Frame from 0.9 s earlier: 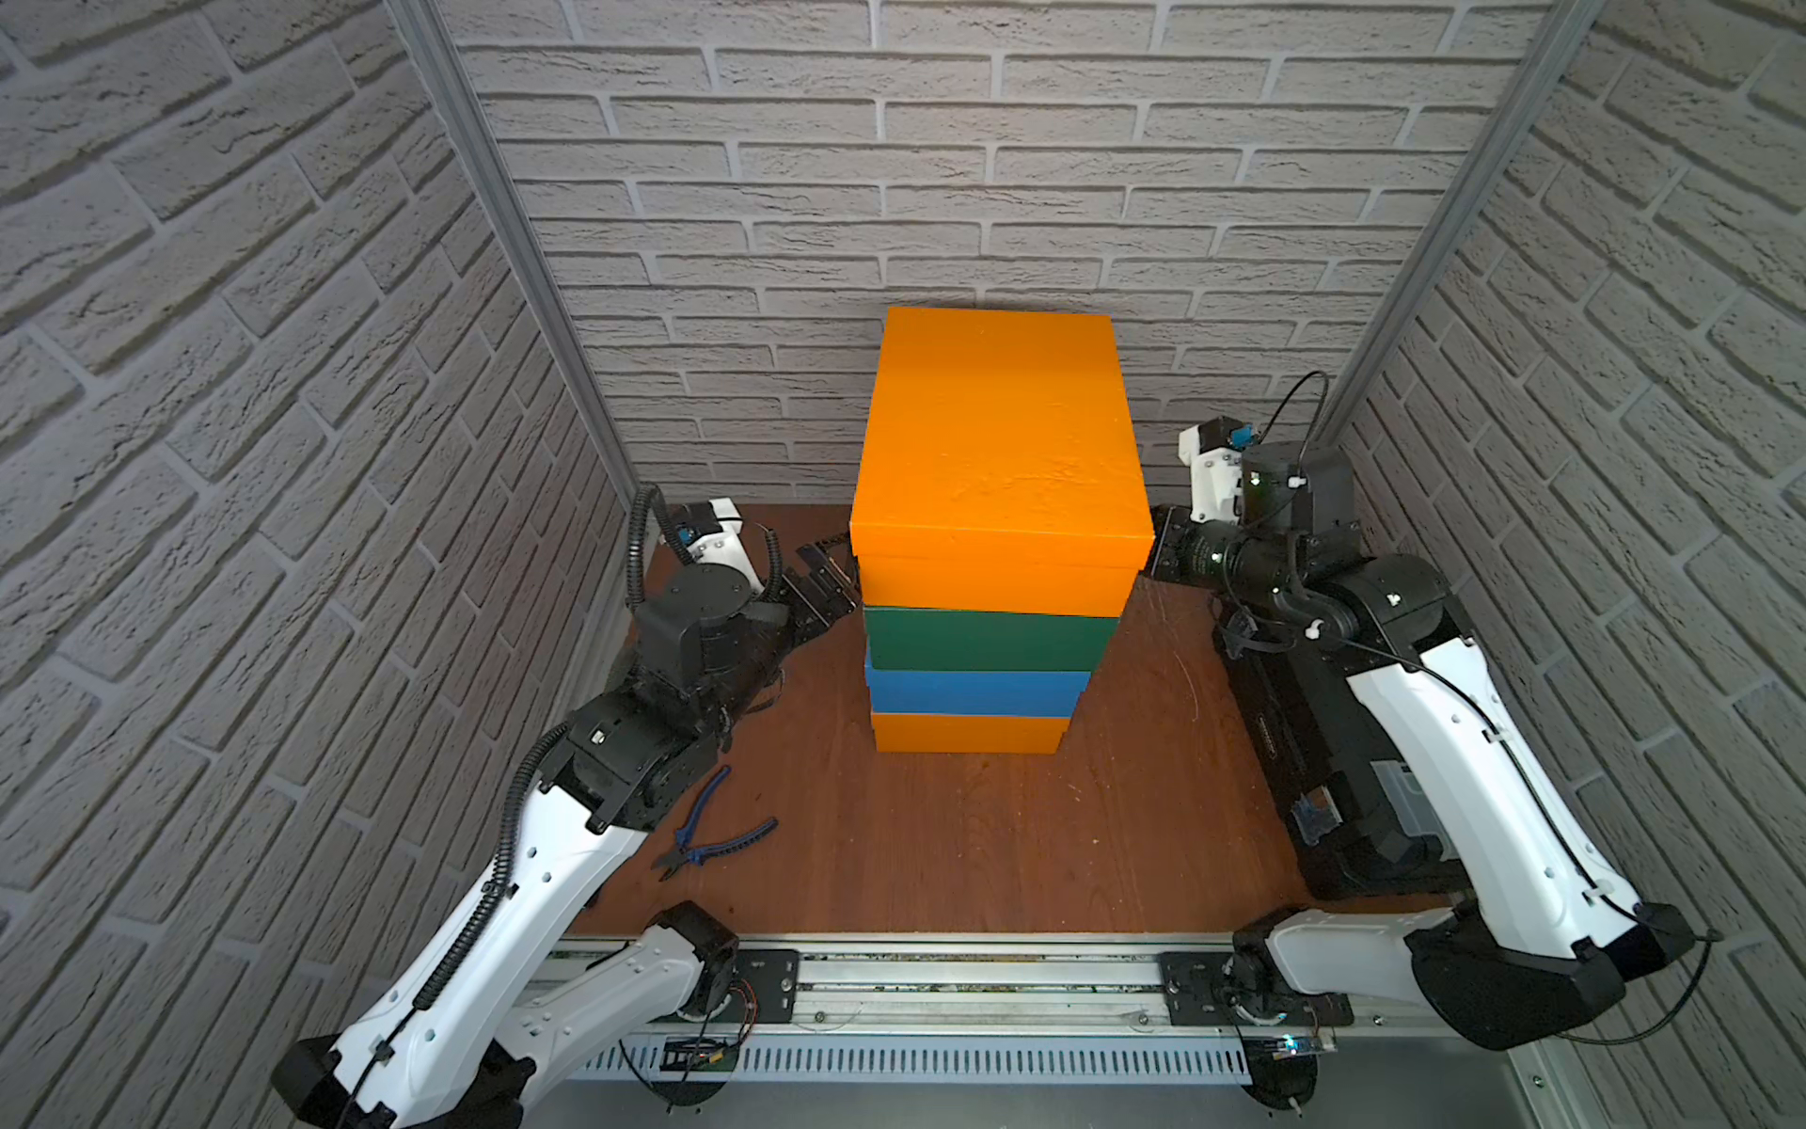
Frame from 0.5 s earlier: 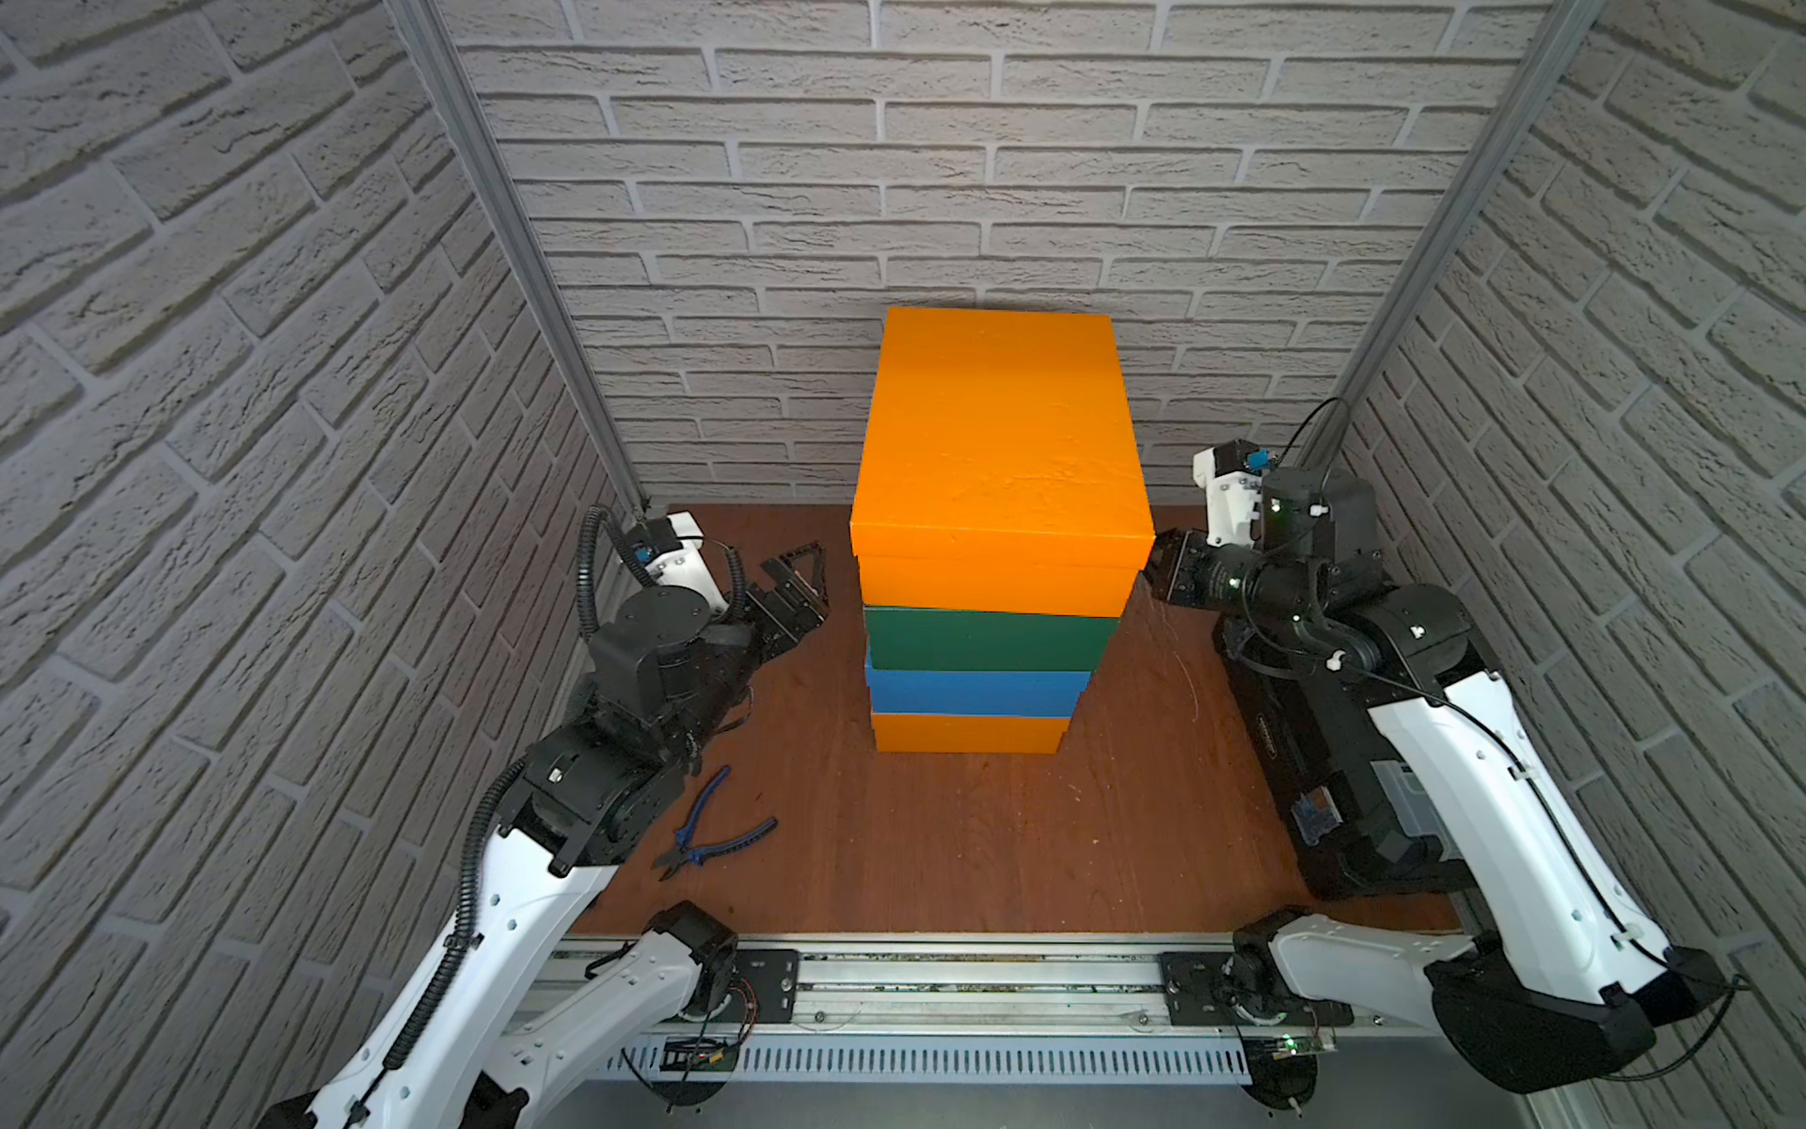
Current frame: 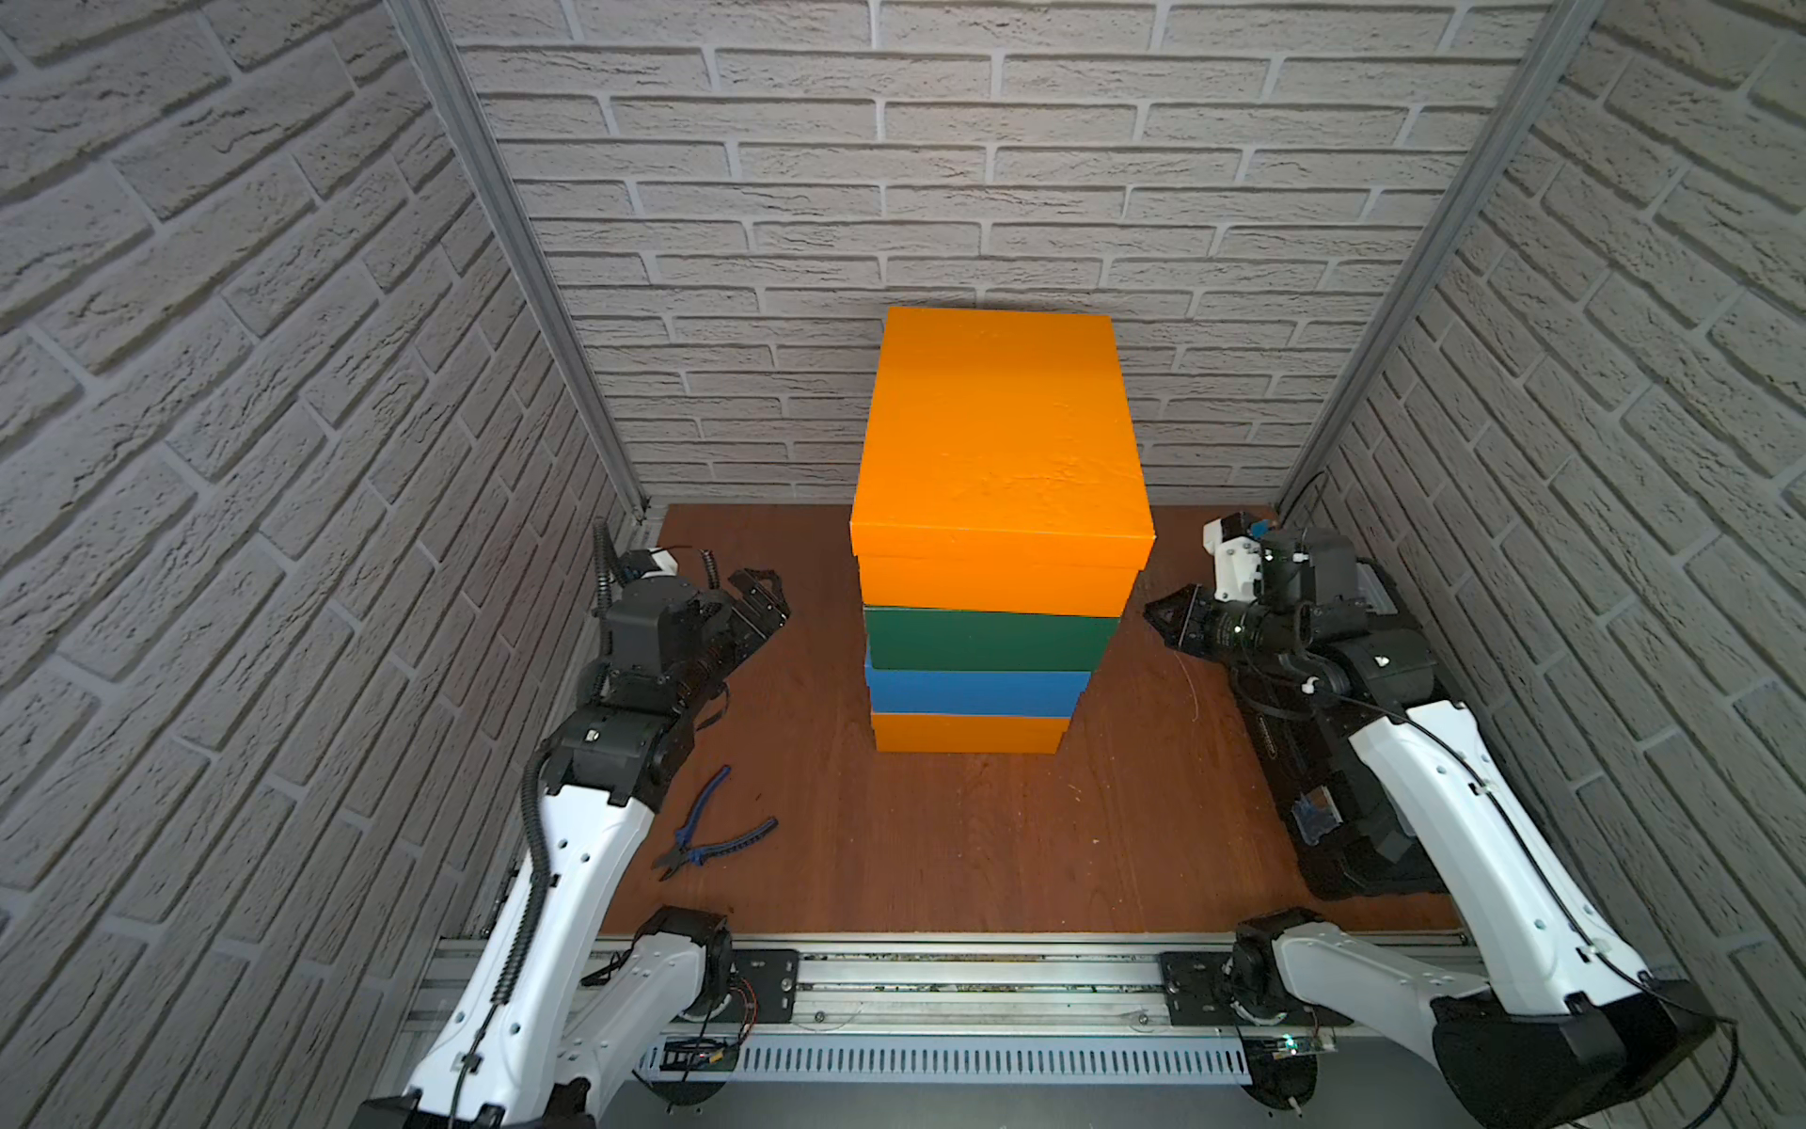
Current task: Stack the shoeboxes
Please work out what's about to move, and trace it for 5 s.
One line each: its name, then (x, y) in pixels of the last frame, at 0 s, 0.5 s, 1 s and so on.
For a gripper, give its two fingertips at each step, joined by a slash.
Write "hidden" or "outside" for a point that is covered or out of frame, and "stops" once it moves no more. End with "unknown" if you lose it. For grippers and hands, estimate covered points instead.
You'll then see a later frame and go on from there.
robot's left gripper: (721, 627)/(774, 578) (775, 669)/(811, 616) (820, 681)/(856, 631) (816, 652)/(860, 607) (812, 660)/(859, 617) (812, 661)/(863, 620) (780, 601)/(827, 557) (785, 554)/(834, 511) (798, 501)/(851, 460) stops
robot's right gripper: (1147, 611)/(1153, 613) (1106, 660)/(1110, 663) (1074, 682)/(1078, 685) (1095, 649)/(1100, 650) (1096, 658)/(1102, 659) (1130, 645)/(1137, 648) (1133, 576)/(1139, 578) (1140, 506)/(1146, 507) (1124, 436)/(1130, 437) (1096, 449)/(1102, 450) (1092, 450)/(1097, 450)

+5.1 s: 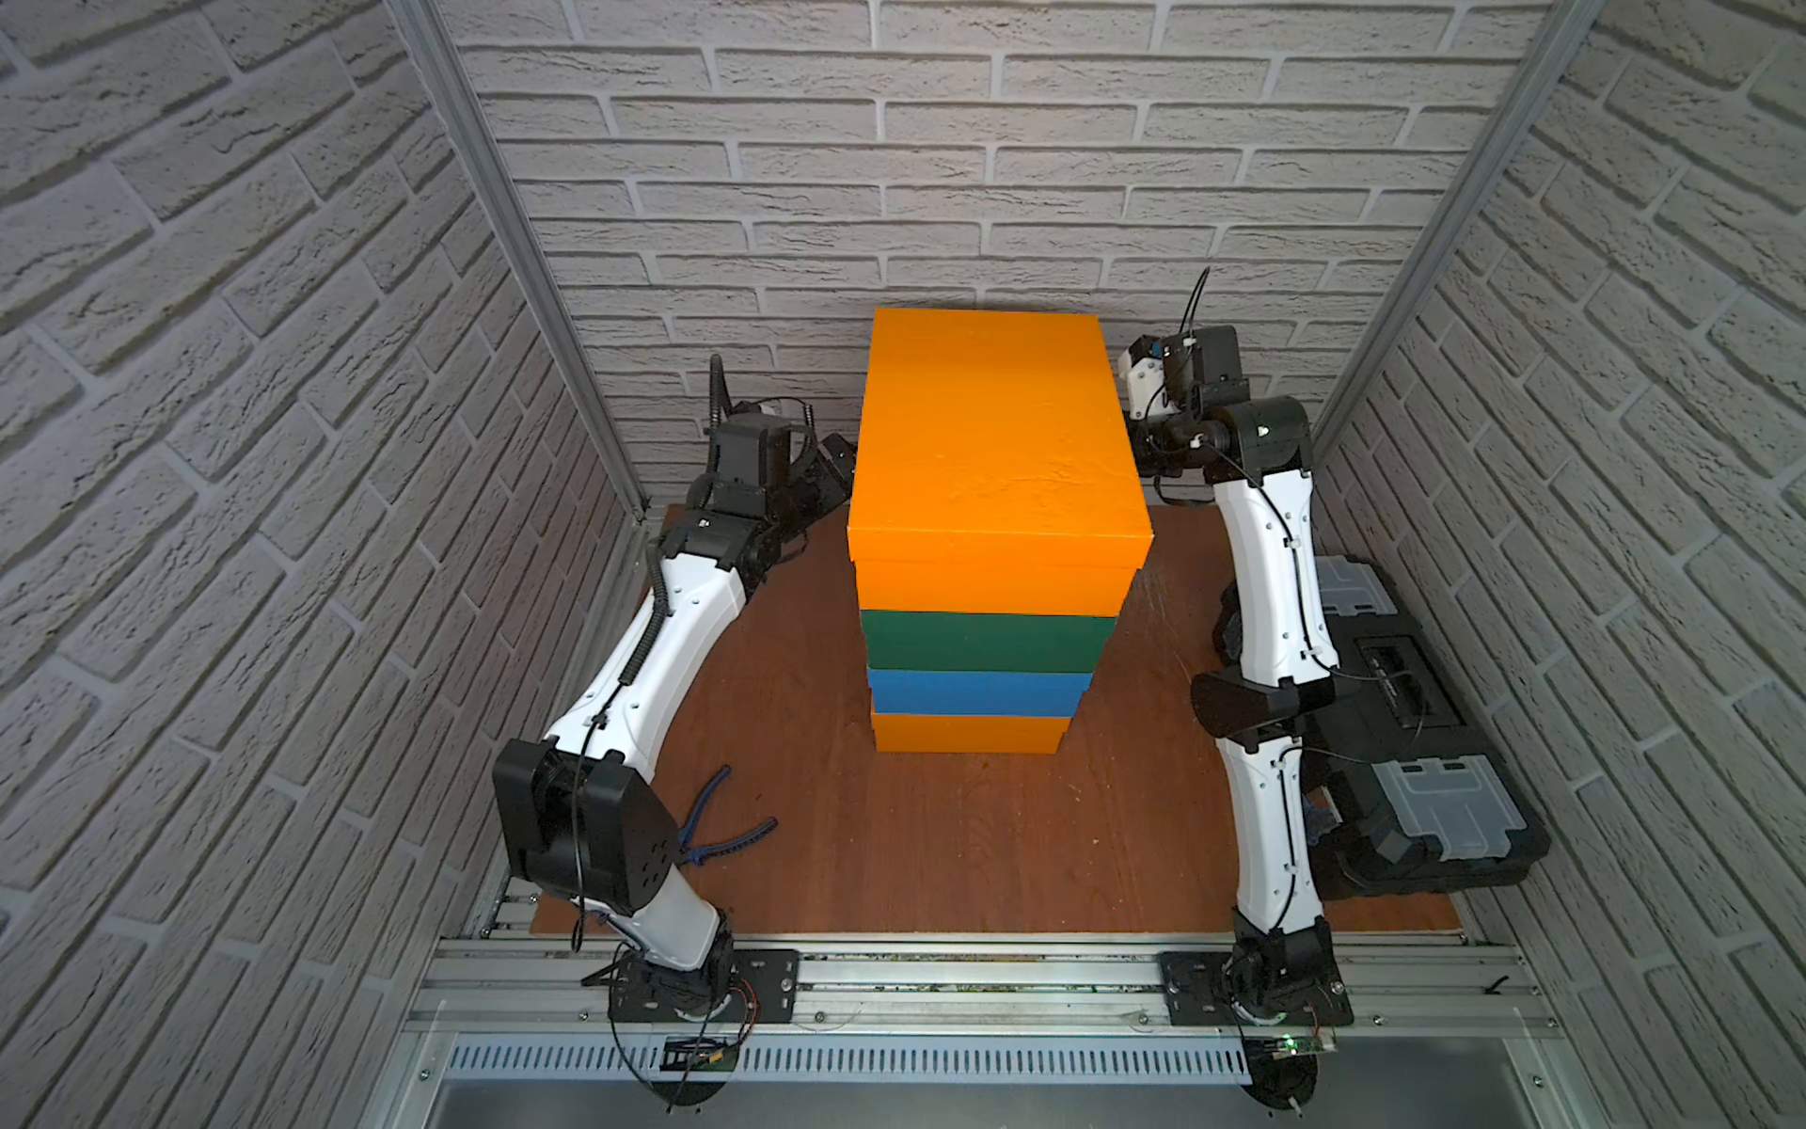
robot's left gripper: (811, 494)/(865, 455) (809, 479)/(864, 441) (807, 475)/(860, 435) (813, 476)/(866, 437) (810, 483)/(864, 443) (739, 485)/(792, 440) (675, 558)/(729, 506) (682, 614)/(735, 561) (686, 636)/(741, 586) (680, 660)/(745, 631) (678, 650)/(748, 639)
robot's right gripper: (1095, 449)/(1100, 450) (1094, 448)/(1099, 449) (1088, 447)/(1093, 448) (1092, 445)/(1098, 446) (1096, 444)/(1101, 445) (1130, 455)/(1134, 456) (1278, 438)/(1284, 439) (1296, 716)/(1366, 735) (1210, 671)/(1287, 690) (1162, 704)/(1233, 703) (1155, 653)/(1224, 655)

